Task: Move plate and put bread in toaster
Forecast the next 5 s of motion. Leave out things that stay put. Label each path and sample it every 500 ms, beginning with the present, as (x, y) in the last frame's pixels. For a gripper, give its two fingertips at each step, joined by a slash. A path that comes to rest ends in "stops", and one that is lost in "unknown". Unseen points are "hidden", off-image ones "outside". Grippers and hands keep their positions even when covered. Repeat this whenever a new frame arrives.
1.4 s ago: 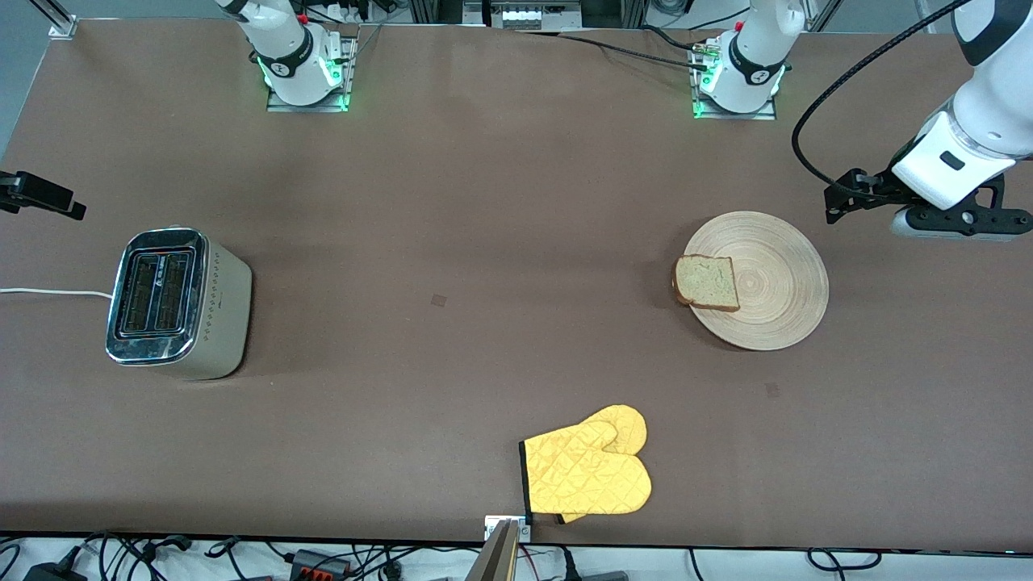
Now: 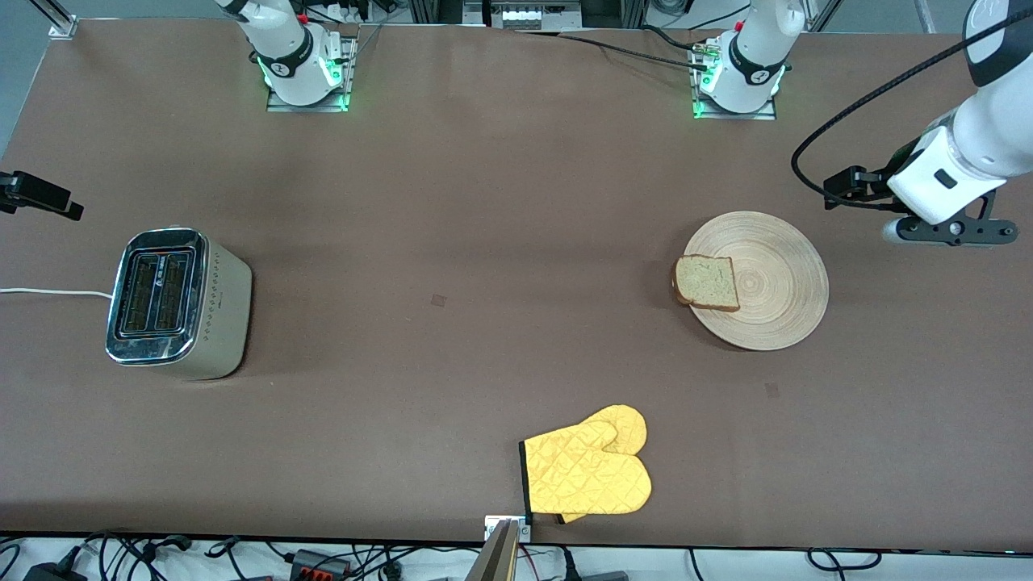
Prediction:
round wooden plate: (755, 281) (755, 281) (755, 281) (755, 281) (755, 281) (755, 279) (753, 277) (746, 274) (679, 304) (598, 310) (516, 317)
slice of bread: (705, 282) (705, 282) (705, 282) (705, 282) (705, 282) (706, 276) (705, 263) (699, 261) (632, 292) (550, 303) (468, 313)
robot's left gripper: (828, 203)/(890, 206) (829, 229)/(888, 230) (876, 255)/(924, 255) (872, 279)/(893, 283) (833, 283)/(839, 293) (811, 281)/(812, 288) (805, 280)/(805, 282) (798, 276)/(797, 277) (731, 306)/(731, 307) (655, 318)/(655, 319) (568, 312)/(569, 313)
robot's right gripper: (34, 208)/(91, 214) (34, 208)/(91, 214) (35, 209)/(93, 215) (35, 210)/(92, 216) (35, 210)/(92, 216) (35, 210)/(92, 216) (35, 210)/(92, 216) (34, 210)/(92, 216) (38, 208)/(95, 214) (48, 202)/(105, 207) (74, 194)/(129, 197)

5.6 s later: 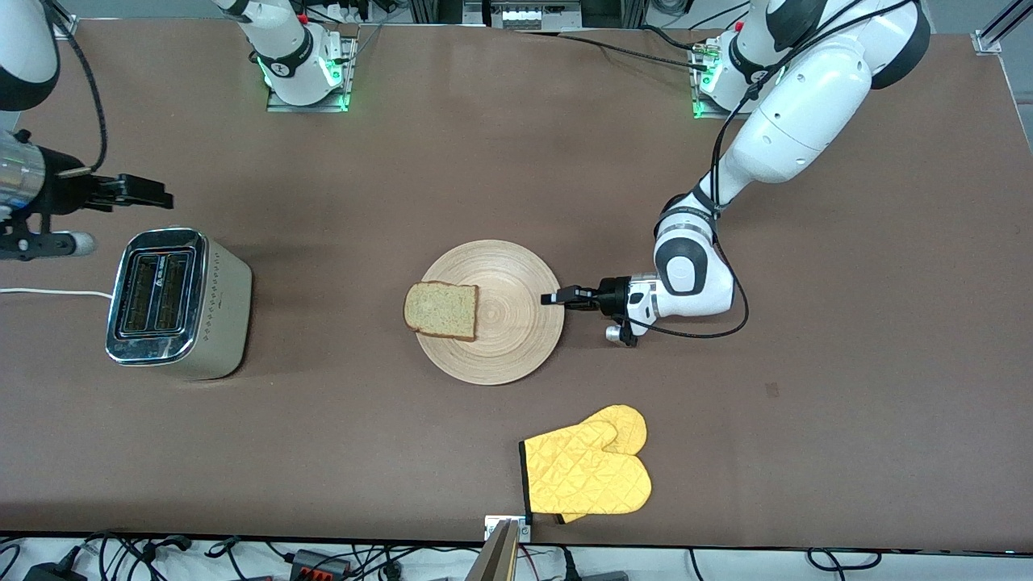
robot's left gripper: (541, 301)/(545, 302) (558, 303)/(568, 309) (669, 293)/(673, 308) (726, 287)/(749, 308) (761, 294)/(807, 309) (739, 279)/(791, 289) (764, 238)/(822, 244) (866, 226)/(930, 229) (853, 202)/(918, 207) stops
robot's right gripper: (127, 205)/(180, 202) (213, 252)/(253, 244) (299, 279)/(336, 274) (363, 279)/(396, 277) (366, 302)/(397, 299) (378, 310)/(407, 308) (398, 307)/(419, 307) (408, 307)/(420, 308) stops

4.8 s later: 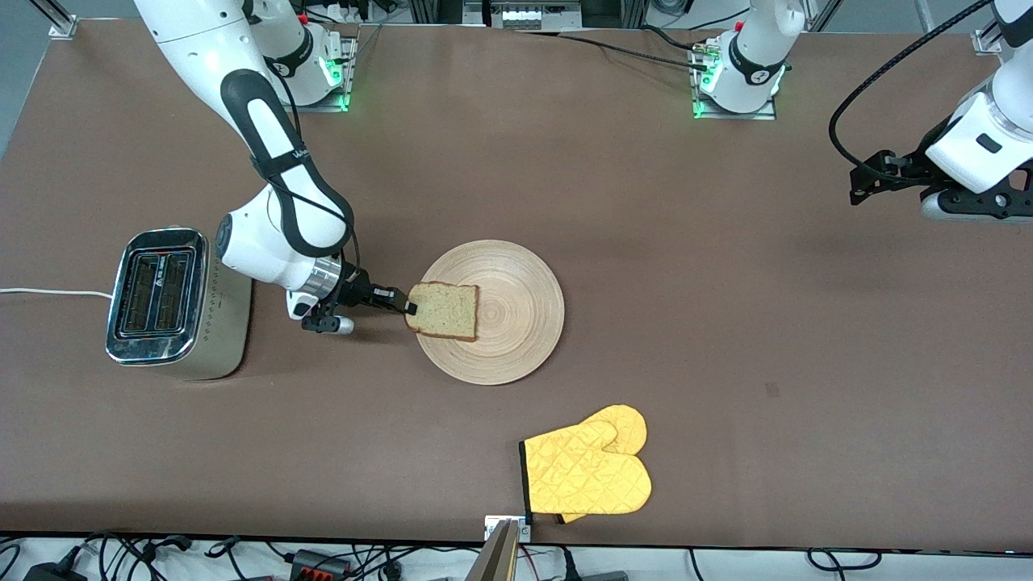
slice of bread: (442, 310) (433, 322) (397, 318) (302, 269) (196, 240) (124, 254) (115, 274) (122, 281) (126, 284) (137, 288) (143, 294)
robot's right gripper: (412, 308)/(419, 308) (413, 313)/(415, 313) (372, 320)/(374, 320) (286, 275)/(289, 275) (167, 238)/(171, 238) (72, 261)/(77, 260) (98, 282)/(103, 282) (107, 286)/(112, 285) (116, 292)/(121, 291) (117, 296)/(122, 295) (124, 300)/(130, 299)

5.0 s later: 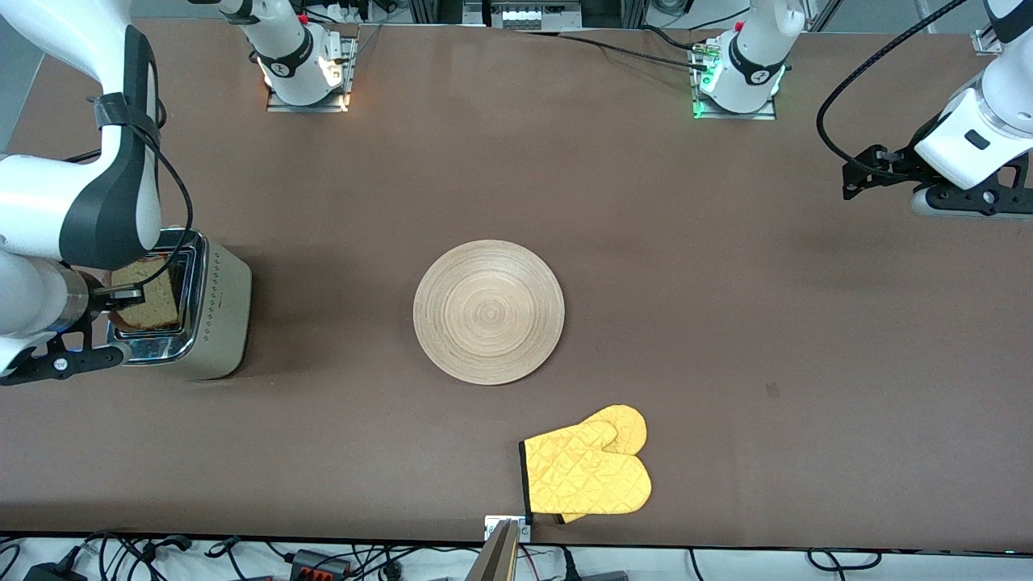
slice of bread: (144, 294) (150, 298) (160, 296) (168, 294) stops
robot's right gripper: (124, 300)/(129, 300) (137, 308)/(141, 307) (141, 309)/(155, 308) (120, 299)/(176, 292) (72, 248)/(128, 238) (80, 250)/(134, 238) (84, 251)/(144, 241) (43, 251)/(107, 250) (54, 205)/(119, 206) (77, 217)/(137, 216) (72, 216)/(126, 217)

